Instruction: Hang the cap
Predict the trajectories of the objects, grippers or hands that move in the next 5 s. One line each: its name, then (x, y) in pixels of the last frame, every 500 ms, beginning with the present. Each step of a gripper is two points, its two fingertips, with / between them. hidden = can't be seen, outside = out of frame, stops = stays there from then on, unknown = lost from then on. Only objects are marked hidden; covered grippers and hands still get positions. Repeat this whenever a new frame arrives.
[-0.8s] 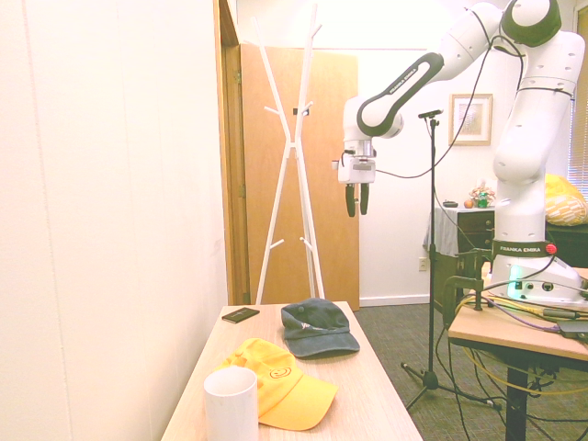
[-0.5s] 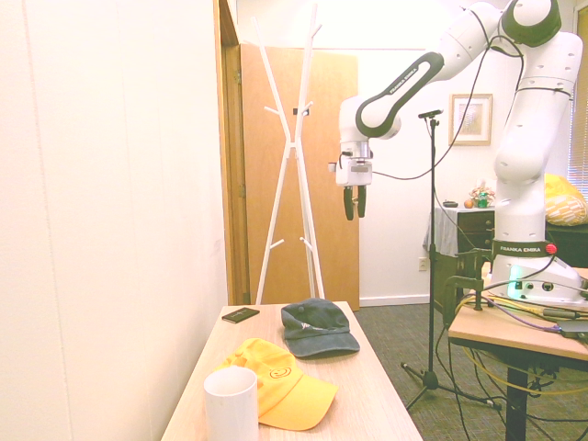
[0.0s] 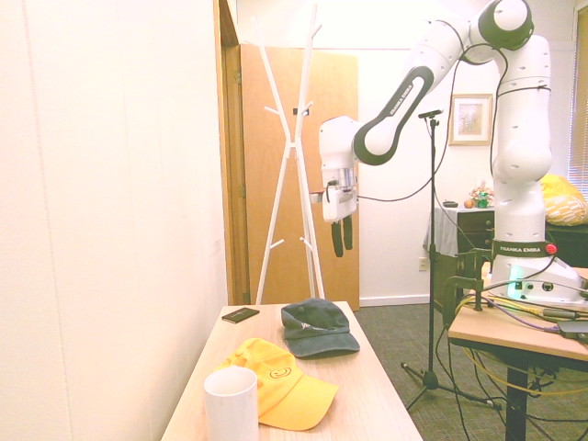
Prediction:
dark blue baseball cap: (319, 329) (319, 329) (318, 330) (318, 330) (318, 330) (318, 308) (312, 225) (306, 160) (301, 129) (295, 122) (295, 125)
robot gripper: (339, 256)/(349, 249) (320, 301)/(328, 289) (311, 319)/(320, 307) (312, 317)/(319, 308) (314, 314)/(318, 309) (315, 285)/(316, 284) (310, 206)/(311, 204) (304, 147)/(305, 147) (298, 119)/(300, 119) (290, 111)/(292, 111) (289, 113)/(291, 113)

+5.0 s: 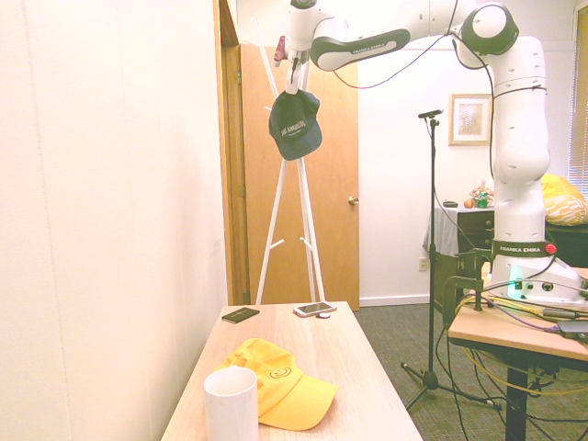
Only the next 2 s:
dark blue baseball cap: (295, 125) (296, 127) (303, 131) (311, 135) (315, 137)
robot gripper: (289, 113)/(291, 113) (289, 111)/(294, 113) (292, 105)/(298, 105) (294, 98)/(302, 97) (296, 95)/(304, 92)

